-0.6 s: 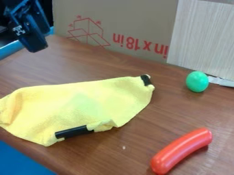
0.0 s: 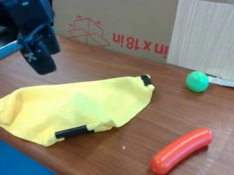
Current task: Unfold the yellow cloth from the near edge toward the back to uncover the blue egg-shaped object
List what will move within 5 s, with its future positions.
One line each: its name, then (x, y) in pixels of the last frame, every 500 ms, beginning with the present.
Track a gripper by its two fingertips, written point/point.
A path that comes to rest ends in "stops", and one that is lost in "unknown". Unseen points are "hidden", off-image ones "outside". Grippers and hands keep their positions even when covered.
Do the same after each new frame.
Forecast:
yellow cloth: (75, 107) (75, 107) (75, 107) (75, 107) (75, 108) (75, 108) (74, 107) (74, 102) (75, 96) (76, 90) (76, 88)
black robot gripper: (41, 73)/(54, 69) (50, 100)/(64, 97) (58, 126)/(74, 124) (56, 144)/(76, 140) (58, 158)/(78, 149) (56, 160)/(78, 142) (53, 136)/(80, 118) (56, 102)/(79, 89) (60, 74)/(76, 66) (65, 47)/(72, 43) (66, 41)/(71, 38)

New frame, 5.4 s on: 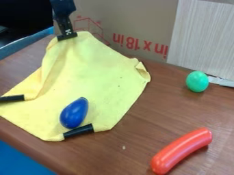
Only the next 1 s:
blue egg-shaped object: (74, 113) (73, 108) (73, 108)
black robot gripper: (67, 37)/(72, 35) (66, 38)/(71, 37) (65, 43)/(72, 42)

